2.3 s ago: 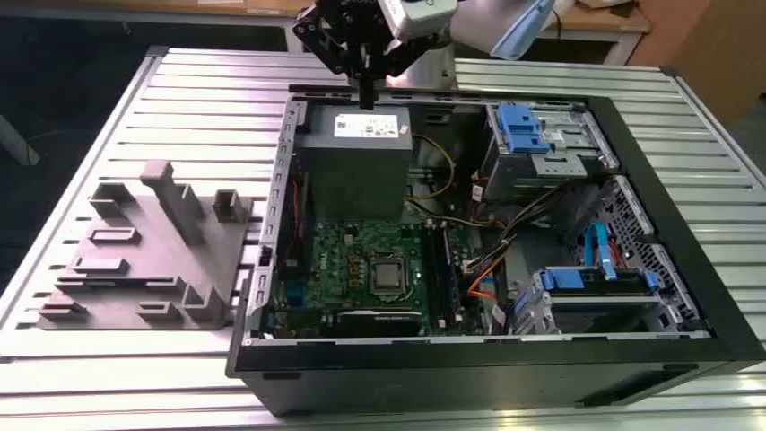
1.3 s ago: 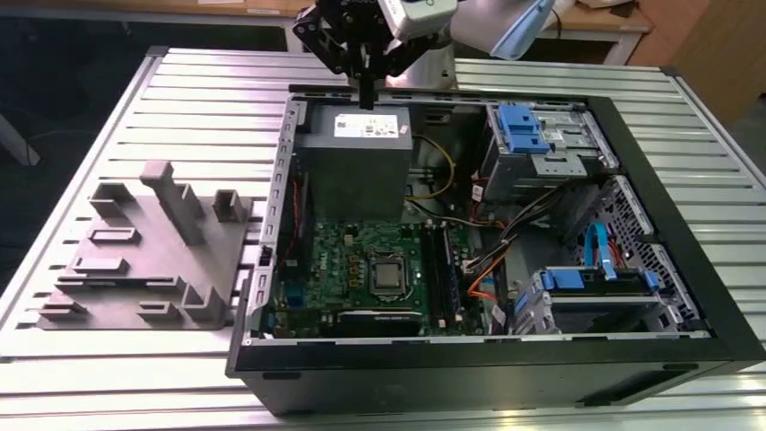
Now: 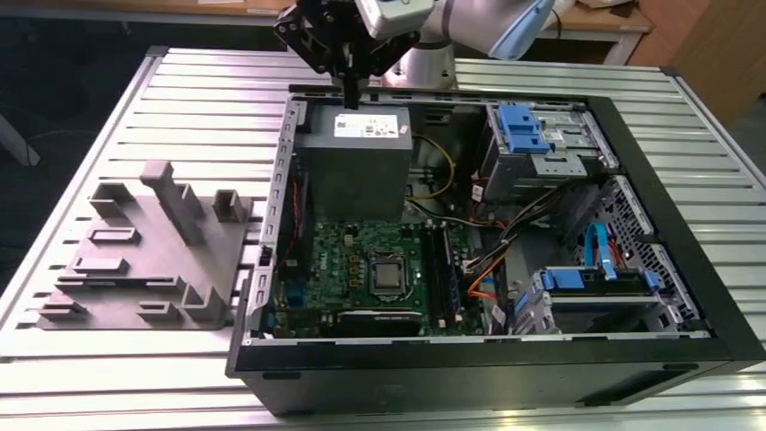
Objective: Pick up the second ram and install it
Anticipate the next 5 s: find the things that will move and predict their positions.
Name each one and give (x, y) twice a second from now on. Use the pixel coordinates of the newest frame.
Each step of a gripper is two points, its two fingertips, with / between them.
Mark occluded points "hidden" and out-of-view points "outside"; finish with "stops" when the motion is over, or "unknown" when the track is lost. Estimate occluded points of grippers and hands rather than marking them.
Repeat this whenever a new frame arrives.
gripper: (351, 112)/(351, 112) (338, 112)/(338, 112) (327, 112)/(327, 112) (316, 112)/(316, 112) (304, 112)/(304, 112) (292, 112)/(292, 112) (279, 112)/(279, 112) (267, 113)/(267, 113) (253, 113)/(253, 113) (241, 113)/(241, 113) (230, 114)/(230, 114)

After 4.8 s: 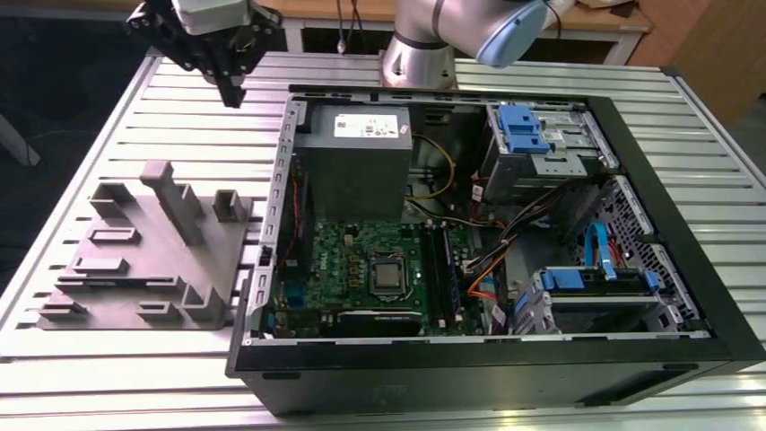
gripper: (234, 113)/(234, 113) (224, 114)/(224, 114) (217, 116)/(217, 116) (212, 121)/(212, 121) (207, 129)/(207, 129) (201, 139)/(201, 139) (195, 148)/(195, 148) (189, 156)/(189, 156) (182, 164)/(182, 164) (174, 172)/(174, 172) (166, 178)/(166, 178)

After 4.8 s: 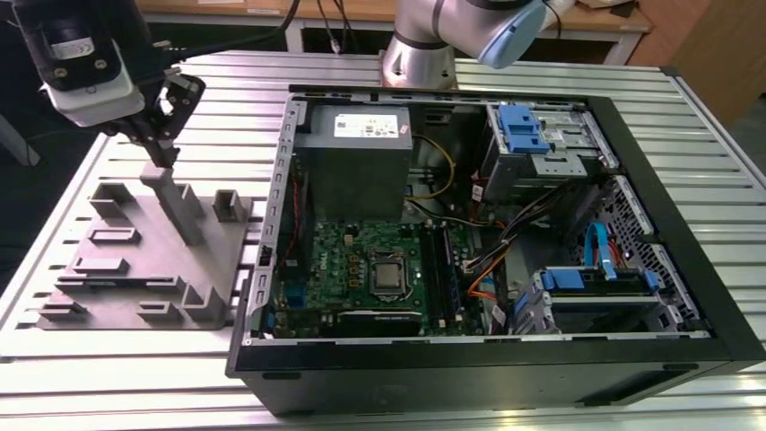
gripper: (169, 175)/(169, 175) (161, 181)/(161, 181) (151, 185)/(151, 185) (139, 191)/(139, 191) (130, 196)/(130, 196) (121, 202)/(121, 202) (113, 207)/(113, 207) (109, 214)/(109, 214) (106, 221)/(106, 221) (103, 227)/(103, 227) (100, 233)/(100, 233)

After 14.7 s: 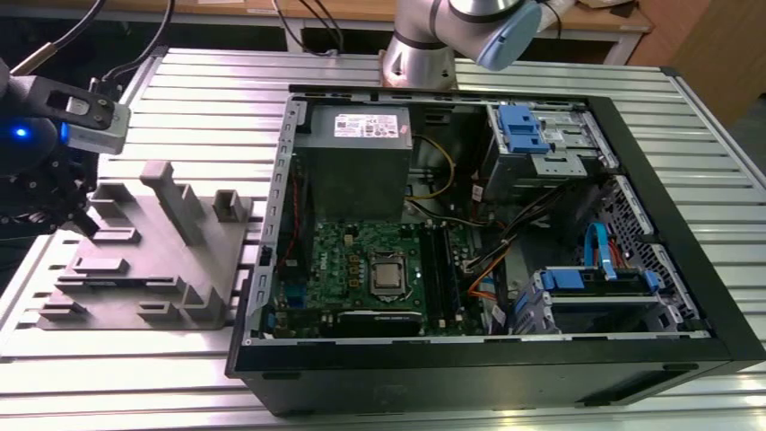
gripper: (90, 246)/(90, 246) (90, 247)/(90, 247) (90, 248)/(90, 248) (90, 249)/(90, 249) (90, 250)/(90, 250) (90, 250)/(90, 250) (89, 253)/(89, 253) (92, 258)/(92, 258) (96, 262)/(96, 262) (97, 267)/(97, 267) (98, 272)/(98, 272)

